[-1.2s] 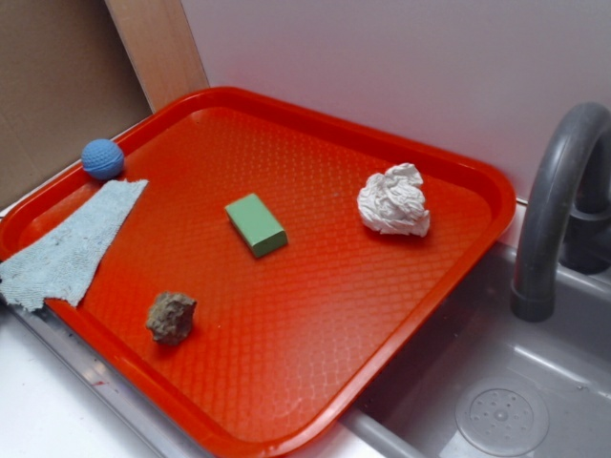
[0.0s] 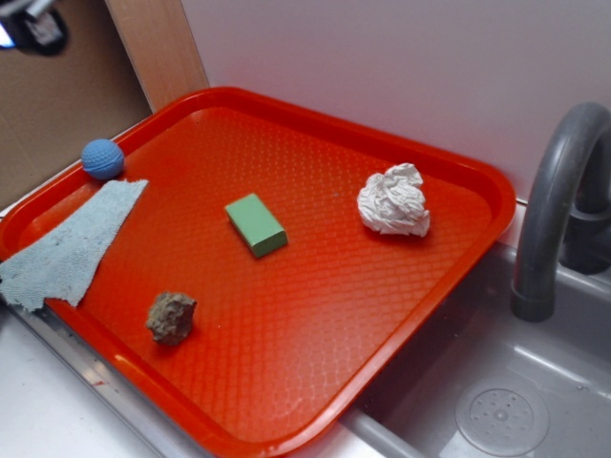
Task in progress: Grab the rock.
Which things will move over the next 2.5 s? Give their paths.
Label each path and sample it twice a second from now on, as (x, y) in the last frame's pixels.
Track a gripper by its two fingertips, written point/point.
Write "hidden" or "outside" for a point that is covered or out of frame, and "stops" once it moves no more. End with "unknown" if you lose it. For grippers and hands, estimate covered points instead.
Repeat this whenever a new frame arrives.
black robot gripper: (6, 48)/(50, 52) (69, 140)/(120, 161) (119, 220)/(172, 256) (149, 280)/(197, 330) (158, 298)/(199, 349) (157, 296)/(194, 343)

